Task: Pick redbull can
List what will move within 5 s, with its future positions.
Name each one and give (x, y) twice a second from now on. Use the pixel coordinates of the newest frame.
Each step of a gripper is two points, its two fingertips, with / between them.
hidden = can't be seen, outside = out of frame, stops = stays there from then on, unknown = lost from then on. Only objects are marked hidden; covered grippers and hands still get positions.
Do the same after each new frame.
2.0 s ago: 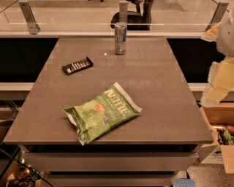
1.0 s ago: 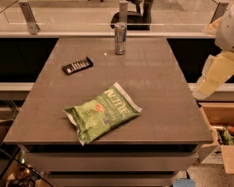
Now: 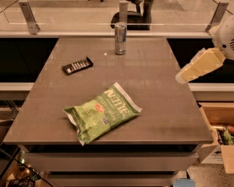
robot gripper: (179, 79)/(210, 31) (170, 74)/(204, 30) (162, 69)/(199, 30) (153, 64)/(190, 27) (143, 57)/(180, 23) (137, 52)/(173, 23) (131, 47)/(166, 22) (128, 45)/(161, 22) (125, 42)/(157, 22) (122, 40)/(153, 23) (120, 38)/(150, 22)

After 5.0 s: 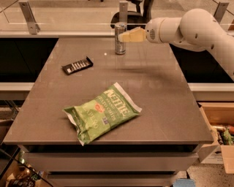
silver and blue Red Bull can: (120, 38) (120, 38) (120, 38) (120, 38) (120, 38) (120, 38) (119, 39) (118, 39) (118, 38) (119, 36) (121, 33)
robot gripper: (120, 38)/(150, 22) (118, 36)/(147, 21) (114, 33)/(143, 18) (111, 35)/(138, 21) (107, 37)/(132, 24) (108, 35)/(127, 25) (112, 33)/(121, 28) (112, 33)/(121, 28) (112, 32)/(121, 27) (112, 31)/(121, 25) (113, 27)/(122, 21)

